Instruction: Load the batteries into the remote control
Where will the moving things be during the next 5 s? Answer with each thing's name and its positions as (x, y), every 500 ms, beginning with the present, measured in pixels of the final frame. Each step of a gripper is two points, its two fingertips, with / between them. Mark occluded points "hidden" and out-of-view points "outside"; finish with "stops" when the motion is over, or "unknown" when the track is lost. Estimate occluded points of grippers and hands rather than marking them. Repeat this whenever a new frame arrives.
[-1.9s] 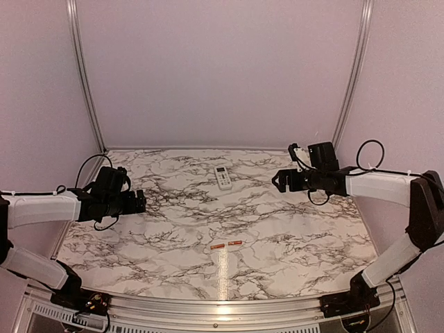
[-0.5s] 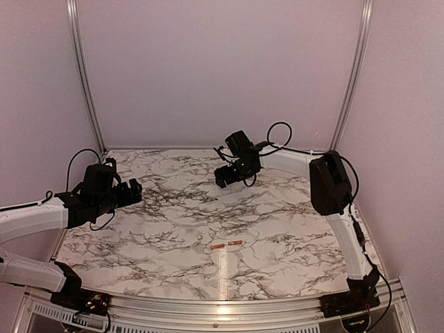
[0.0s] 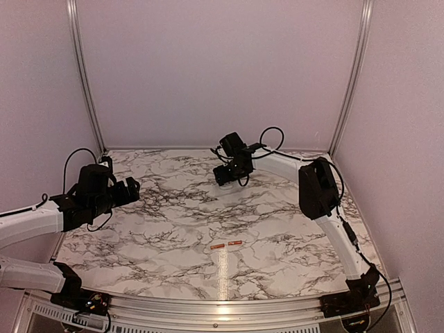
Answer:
white remote control: (223, 178) (224, 178) (232, 186) (257, 207) (271, 223) (272, 230) (272, 232) (270, 233) (255, 206) (227, 169) (207, 158)
left gripper: (139, 187)/(135, 182) (139, 187)/(135, 182) (141, 186)/(136, 182) (145, 186)/(139, 182) (148, 187)/(142, 183) (150, 188)/(143, 185) (148, 188)/(143, 185) (147, 186)/(142, 183) (151, 180)/(144, 178) (170, 183)/(157, 176) (197, 192)/(184, 177)
right gripper: (218, 184)/(214, 173) (221, 185)/(217, 174) (232, 192)/(228, 181) (256, 214)/(254, 202) (270, 231)/(268, 219) (270, 238)/(268, 225) (264, 238)/(266, 226) (259, 235)/(265, 225) (244, 206)/(251, 197) (218, 168)/(225, 162) (200, 156)/(207, 151)

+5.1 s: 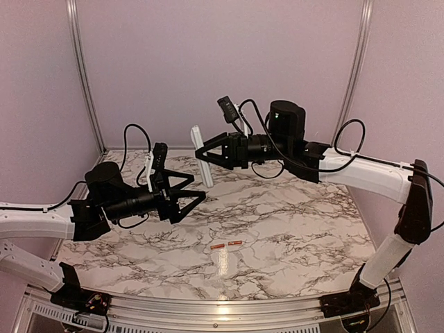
white remote control: (202, 156) (200, 153) (200, 154) (192, 155) (192, 166) (197, 170) (201, 173) (202, 173) (202, 174) (215, 186) (219, 201)
white battery cover: hidden hidden hidden hidden (189, 173) (194, 178) (198, 182) (199, 182) (200, 182) (212, 195) (216, 210)
left gripper: (206, 195)/(194, 178) (211, 187)/(199, 171) (213, 177)/(200, 167) (205, 176)/(192, 167) (201, 184)/(188, 176) (206, 187)/(192, 180) (210, 190)/(196, 184) (211, 190)/(196, 184) (213, 191)/(195, 183) (204, 193)/(180, 176) (202, 235)/(186, 207)
right gripper: (195, 154)/(203, 149) (194, 151)/(201, 144) (194, 153)/(201, 146) (192, 151)/(198, 147) (197, 156)/(201, 153) (197, 159)/(203, 155) (196, 162)/(205, 156) (194, 163)/(206, 157) (196, 162)/(207, 157) (208, 175)/(218, 170) (211, 190)/(222, 185)

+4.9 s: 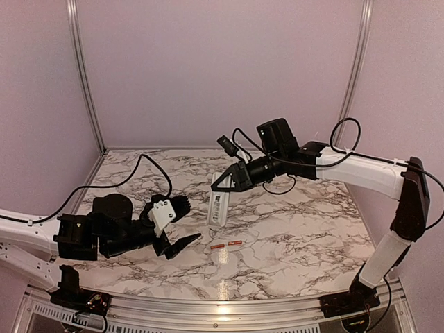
white remote control: (219, 200) (218, 214) (217, 216) (216, 217) (215, 217) (213, 216) (214, 216) (216, 215) (217, 215) (216, 216) (218, 220)
white battery cover: (216, 209) (216, 222) (216, 224) (215, 225) (214, 224) (213, 224) (213, 223) (214, 223) (216, 223) (215, 224) hidden
left gripper: (201, 234)/(185, 206) (206, 236)/(196, 212) (215, 237)/(207, 216) (220, 238)/(214, 219) (219, 237)/(212, 219) (218, 236)/(211, 219) (217, 235)/(210, 217) (217, 234)/(209, 215) (216, 233)/(208, 213) (214, 233)/(207, 212) (214, 234)/(206, 210)
right gripper: (211, 188)/(222, 183) (209, 202)/(219, 198) (207, 206)/(218, 201) (206, 208)/(217, 202) (205, 207)/(216, 201) (204, 206)/(215, 200) (204, 205)/(216, 200) (207, 204)/(218, 199) (209, 203)/(220, 199) (209, 204)/(220, 200) (212, 207)/(223, 202)

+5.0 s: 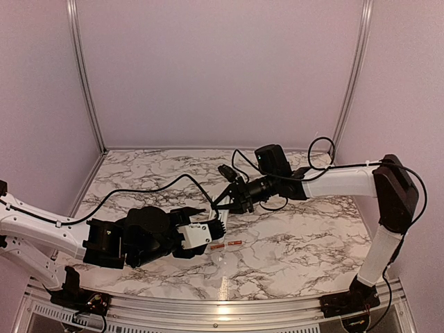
white remote control: (219, 220) (226, 216) (235, 212) (244, 209) (256, 211) (263, 210) (268, 210) (270, 213) (271, 211) stops
left gripper: (214, 234)/(206, 210) (211, 237)/(203, 218) (208, 240)/(200, 228) (205, 244)/(197, 238) (212, 249)/(207, 242) (216, 247)/(212, 240) (219, 247)/(215, 241) (220, 248)/(217, 242) (206, 242)/(206, 236) (188, 234)/(190, 227) (170, 234)/(174, 229)
right gripper: (212, 207)/(223, 203) (221, 203)/(231, 199) (231, 200)/(241, 195) (241, 196)/(251, 192) (253, 198)/(264, 194) (259, 198)/(270, 194) (264, 199)/(275, 194) (266, 202)/(276, 197) (267, 200)/(278, 195) (269, 197)/(280, 192) (269, 197)/(280, 192)

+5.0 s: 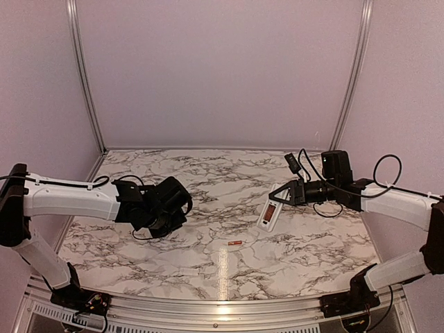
orange battery: hidden hidden hidden hidden hidden (194, 220) (199, 215) (205, 207) (210, 201) stops
left gripper: (169, 234)/(173, 230) (158, 255)/(162, 252) (162, 254)/(166, 251) (166, 250)/(169, 247) (176, 241)/(177, 237) (191, 228)/(189, 223) (202, 214)/(199, 209) (205, 210)/(203, 204) (209, 206)/(207, 200) (213, 206)/(212, 200) (214, 204)/(212, 198)

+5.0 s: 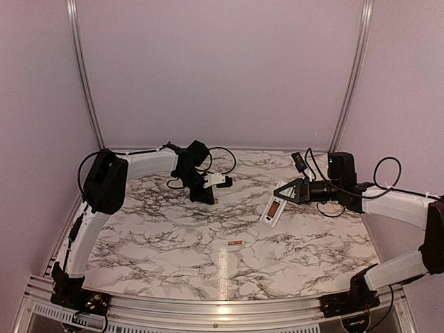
white remote control: (276, 205) (272, 207) (259, 216) (245, 222) (240, 224) stops
orange battery: (212, 200) (201, 175) (200, 194) (221, 217) (231, 223) hidden hidden hidden hidden hidden hidden
left gripper: (214, 203)/(212, 198) (203, 178)/(201, 172) (203, 198)/(201, 192) (224, 221)/(221, 214) (232, 227)/(231, 220) (235, 228)/(233, 222) (236, 229)/(235, 222) (237, 229)/(236, 223) (237, 228)/(236, 221) (238, 225)/(236, 218) (237, 223)/(235, 217)
right gripper: (273, 194)/(284, 189) (270, 196)/(280, 191) (255, 205)/(266, 200) (242, 210)/(252, 206) (237, 212)/(247, 207) stops

